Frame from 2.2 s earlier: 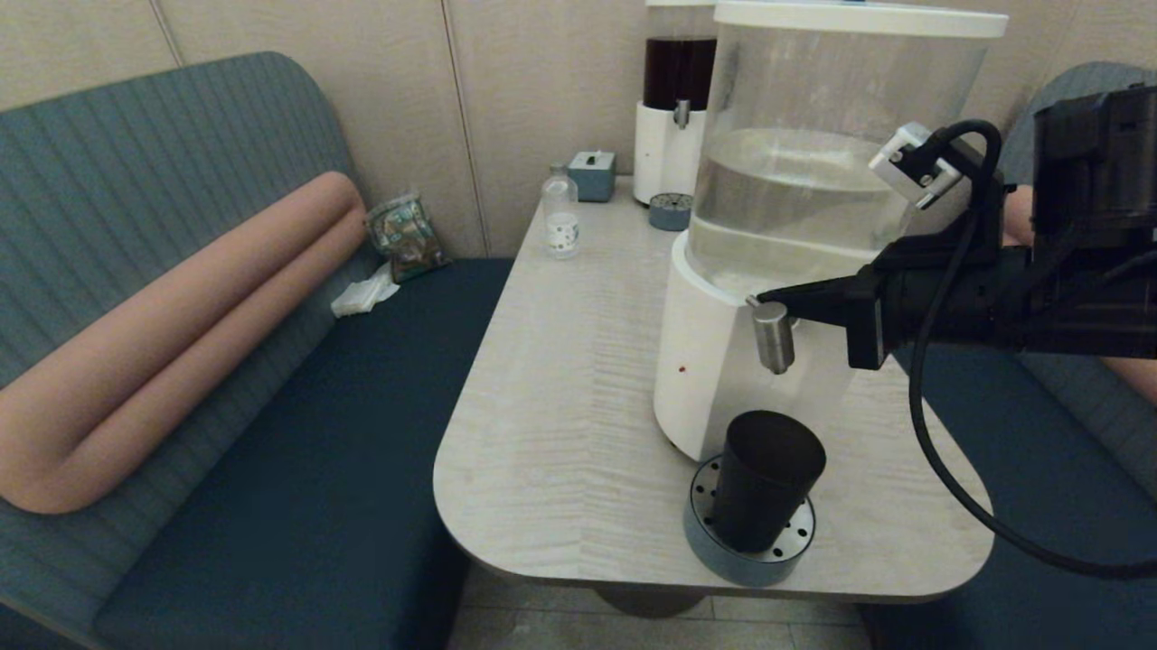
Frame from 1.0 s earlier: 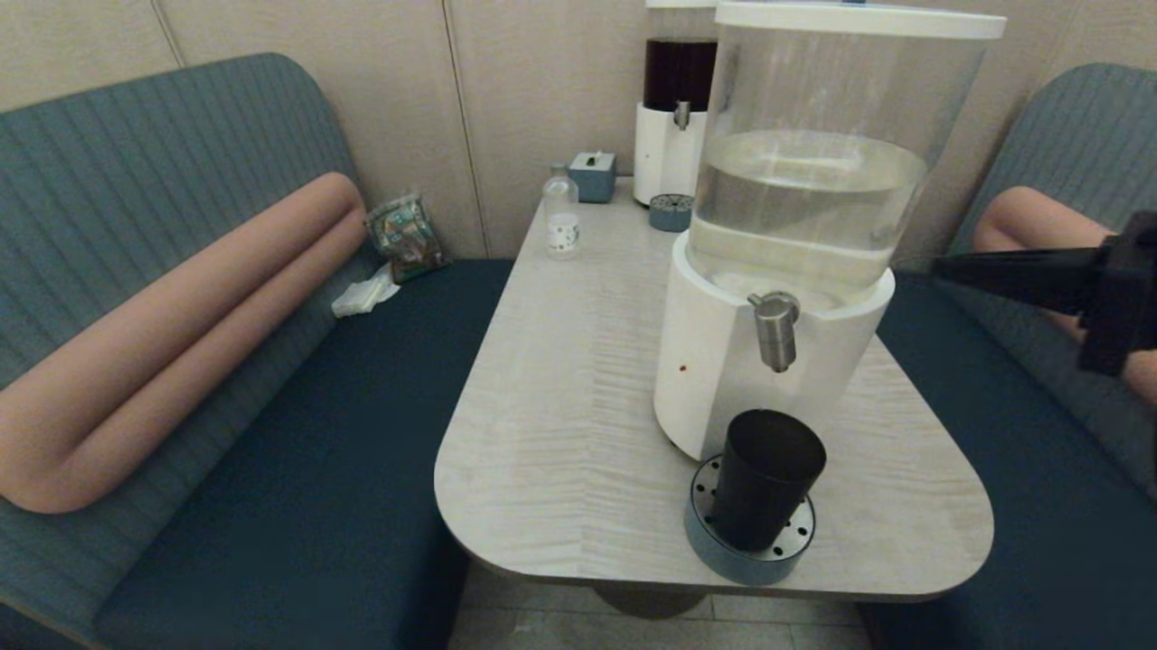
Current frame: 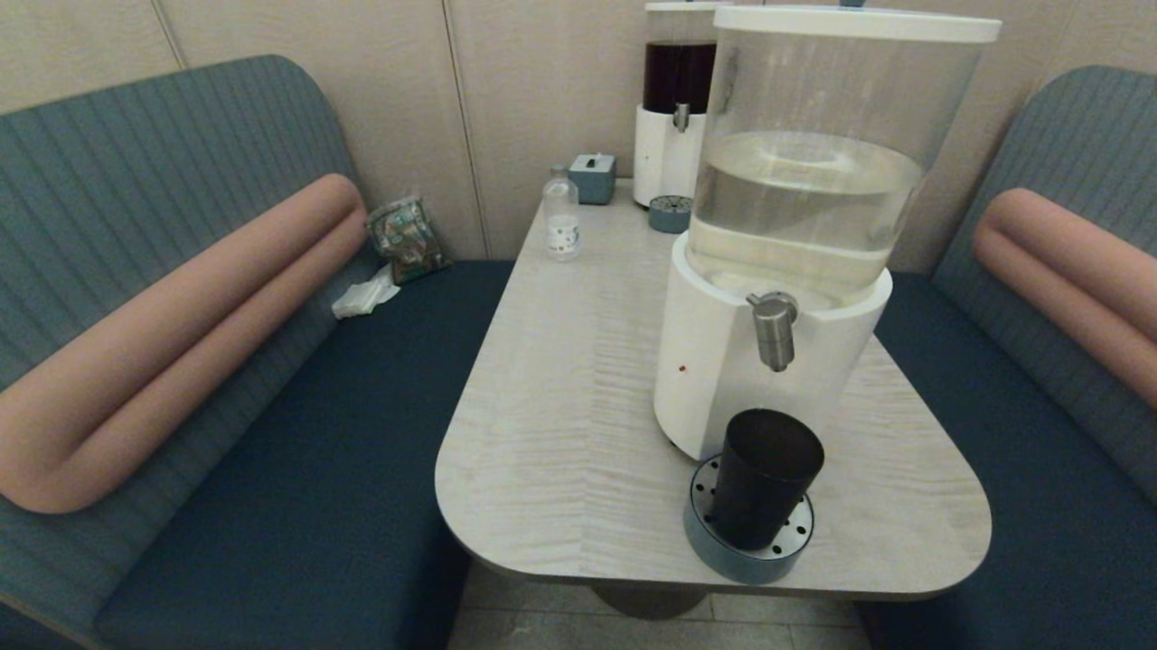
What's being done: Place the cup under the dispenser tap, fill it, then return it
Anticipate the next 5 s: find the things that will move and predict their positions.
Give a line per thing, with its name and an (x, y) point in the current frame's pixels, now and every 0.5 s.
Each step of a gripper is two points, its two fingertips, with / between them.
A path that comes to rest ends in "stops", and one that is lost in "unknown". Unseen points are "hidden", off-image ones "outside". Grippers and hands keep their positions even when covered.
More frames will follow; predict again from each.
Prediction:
robot's left gripper: outside outside outside outside outside outside outside outside (274, 201)/(274, 201) (406, 216)/(405, 214) (567, 318)/(568, 319)

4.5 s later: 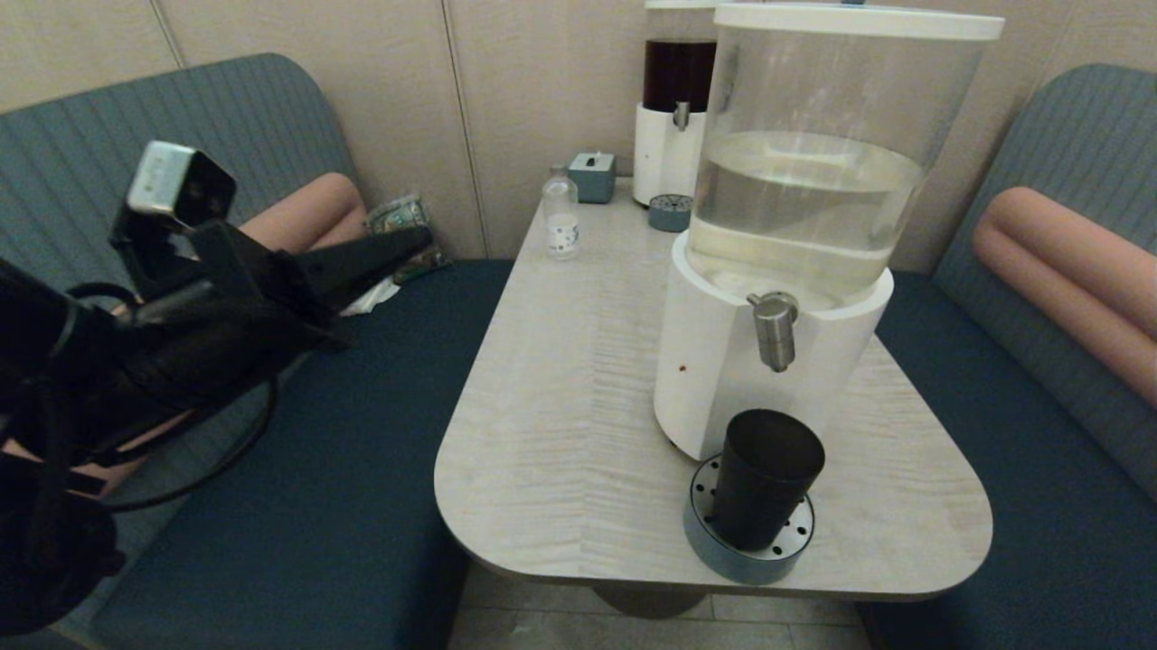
robot's left gripper: (422, 231)/(421, 230) (574, 315)/(574, 316) (621, 258)/(621, 259) (694, 269)/(695, 270) (728, 278)/(729, 279) (737, 275)/(738, 276) (745, 286)/(746, 287) (762, 291)/(763, 292) (789, 292)/(790, 293) (815, 298)/(816, 299) (810, 305)/(812, 306)

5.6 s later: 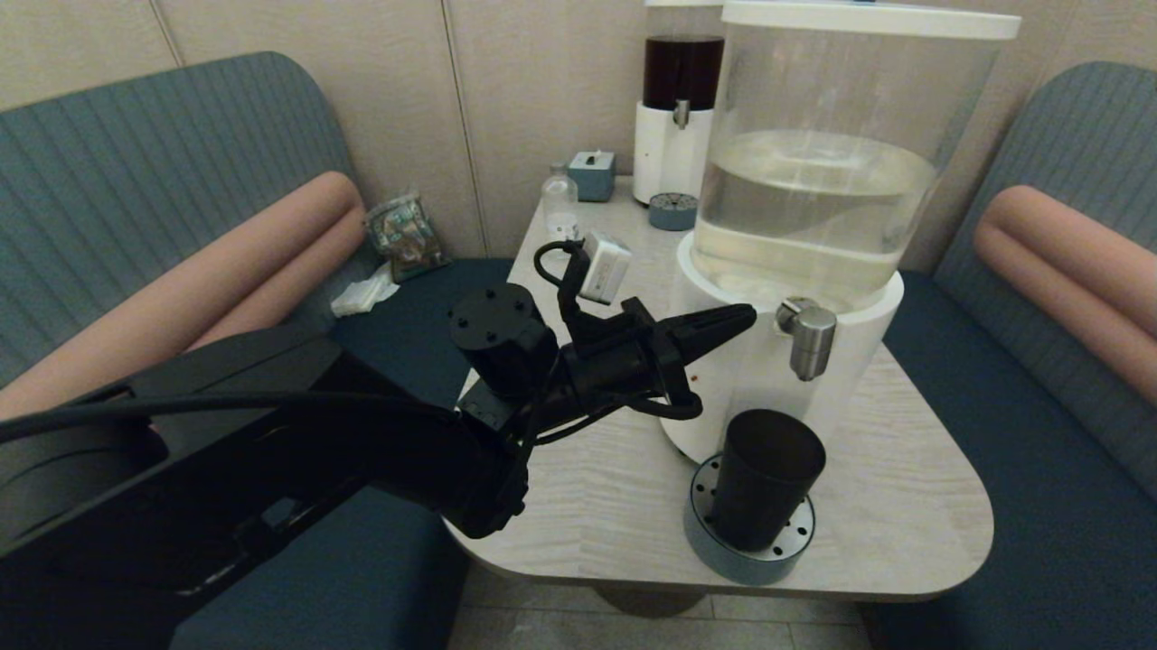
robot's left gripper: (751, 311)/(753, 312) (752, 301)/(753, 301) (769, 309)/(770, 310) (776, 304)/(777, 305) (788, 303)/(790, 304) (801, 303)/(802, 304) (838, 301)/(839, 302) (854, 314)/(855, 315) (860, 317)/(861, 318) (871, 279)/(873, 280) (829, 170)/(831, 171)

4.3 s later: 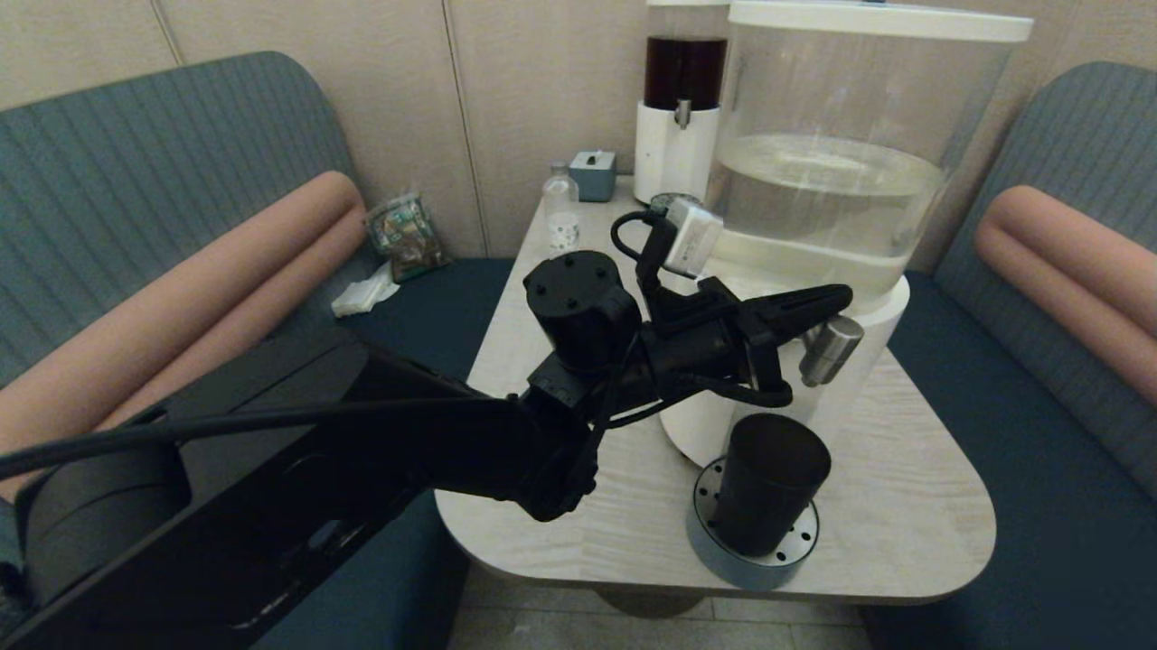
robot's left gripper: (862, 303)/(864, 304) (861, 212)/(863, 213) (603, 58)/(605, 58) (332, 313)/(347, 323) (379, 393)/(420, 476) (490, 386)/(529, 478) (610, 396)/(649, 484) (681, 416)/(728, 508) (715, 420)/(767, 513) (737, 429)/(792, 523) (765, 419)/(827, 510)

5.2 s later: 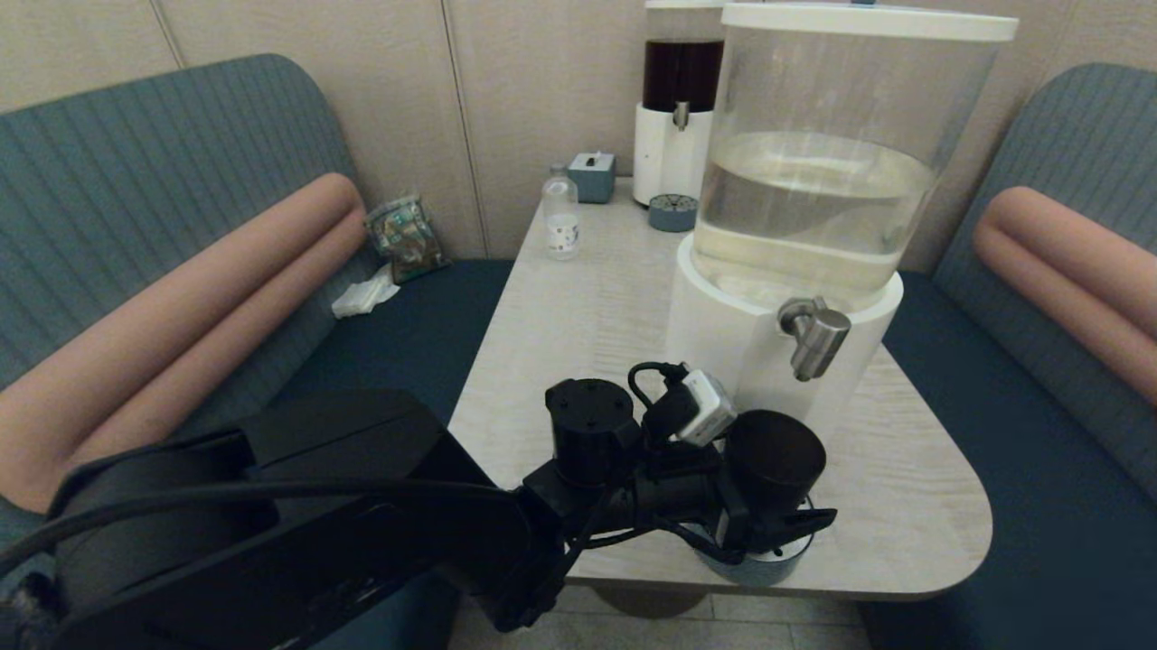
black plastic cup: (768, 480) (775, 485) (756, 495) (685, 490) (538, 394) (509, 359) (526, 375) (530, 376) (537, 379) (541, 385) (544, 388)
robot's left gripper: (770, 421)/(834, 511) (786, 439)/(827, 496) (779, 447)/(821, 506) (705, 449)/(747, 509) (551, 348)/(588, 380) (517, 321)/(551, 338) (534, 343)/(564, 358) (539, 352)/(569, 366) (540, 351)/(582, 371) (532, 362)/(580, 385) (514, 387)/(565, 414)

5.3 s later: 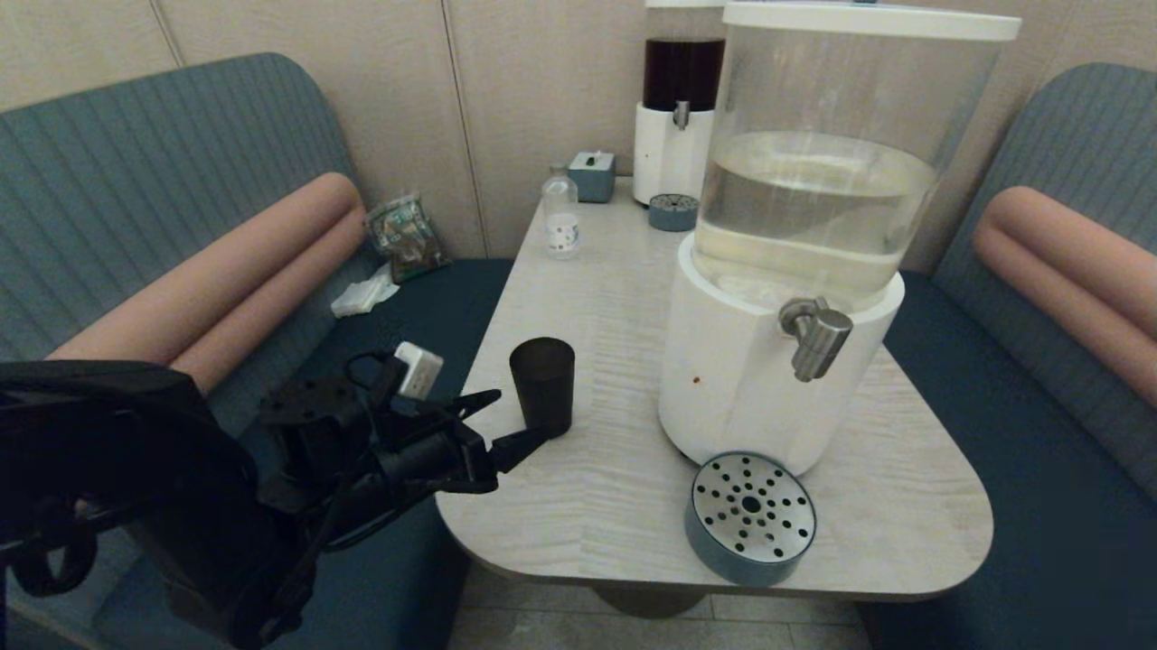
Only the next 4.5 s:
robot's left gripper: (499, 393)/(553, 423) (468, 390)/(526, 427) (372, 374)/(405, 396) (128, 339)/(129, 339) outside outside outside outside outside outside

